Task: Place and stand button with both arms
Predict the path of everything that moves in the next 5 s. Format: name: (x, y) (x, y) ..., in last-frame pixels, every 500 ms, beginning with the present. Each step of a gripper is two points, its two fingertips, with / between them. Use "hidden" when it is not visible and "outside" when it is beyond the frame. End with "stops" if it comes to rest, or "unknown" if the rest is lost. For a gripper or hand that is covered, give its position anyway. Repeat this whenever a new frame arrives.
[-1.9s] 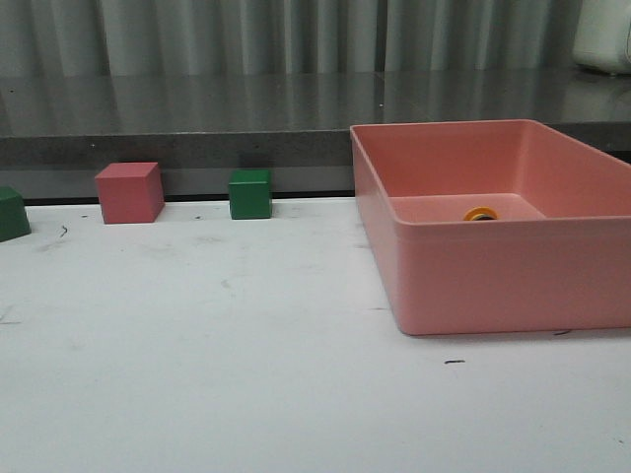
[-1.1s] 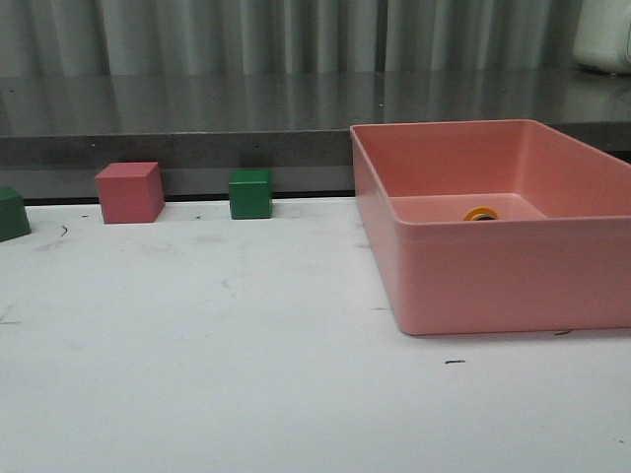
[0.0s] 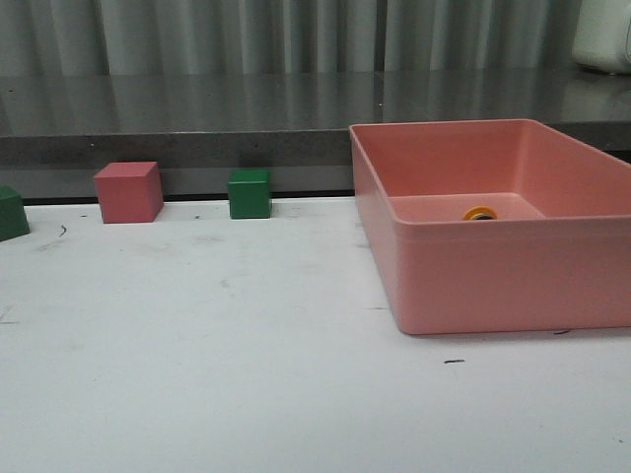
yellow-capped push button: (487, 239) (487, 239) (487, 239) (487, 239) hidden hidden (479, 86) (325, 31) (86, 144) (134, 215) (182, 285)
robot's right gripper: outside outside outside (510, 145)/(586, 149) (464, 217)/(530, 222) (473, 250)/(510, 253) (467, 137)/(506, 141) (296, 32)/(340, 41) (53, 161)/(115, 165) (162, 274)/(209, 275) (168, 309)/(215, 309)

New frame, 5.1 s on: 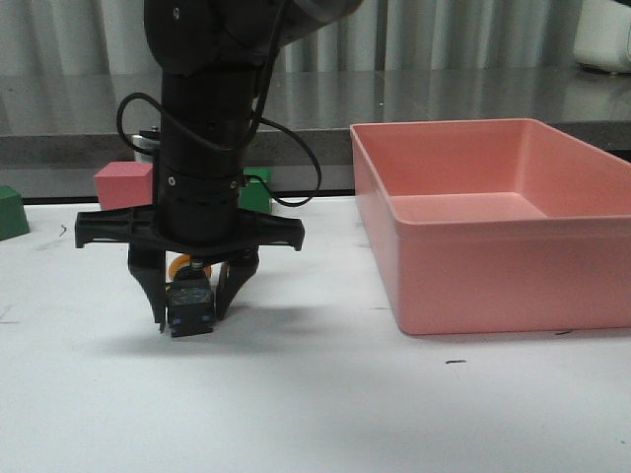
robot's left gripper: outside outside outside outside outside outside outside outside outside outside (97, 234)/(189, 218)
robot's right gripper: (167, 309)/(216, 309) (148, 266)/(208, 267) (170, 215)/(170, 215) (178, 45)/(178, 45) outside outside outside outside outside outside outside

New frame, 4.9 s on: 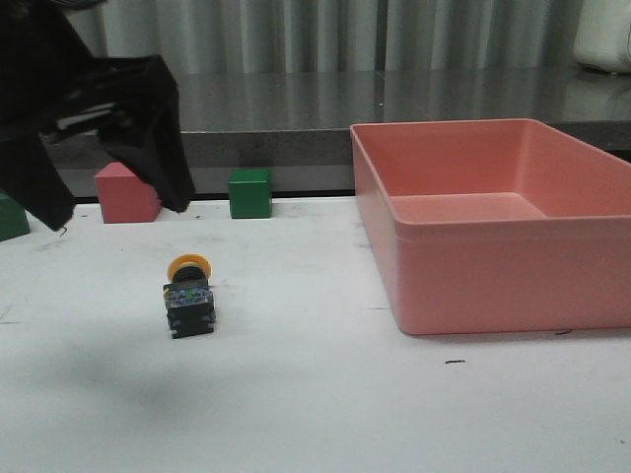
yellow-capped push button: (189, 296) (189, 296) (190, 296) (193, 269) (190, 137) (131, 85) (158, 150) (200, 237) (195, 262) (191, 270) (191, 270)
robot's left gripper: (76, 216)/(168, 201) (142, 270)/(227, 260) (165, 295)/(243, 287) (186, 293)/(220, 290) (210, 132)/(241, 131) (113, 52)/(146, 50) (158, 135)/(185, 139) (204, 218)/(228, 223) (199, 246)/(223, 251) (188, 255)/(228, 263) (155, 156)/(203, 163)

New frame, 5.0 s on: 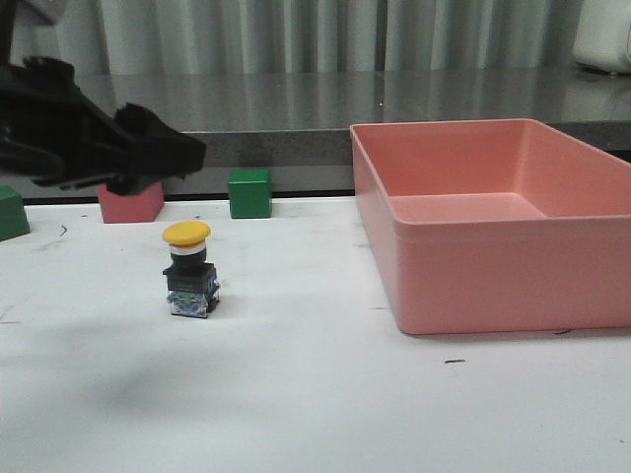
robot's left gripper: (155, 156)/(203, 163) (34, 41)/(43, 42) outside outside outside outside outside outside stops

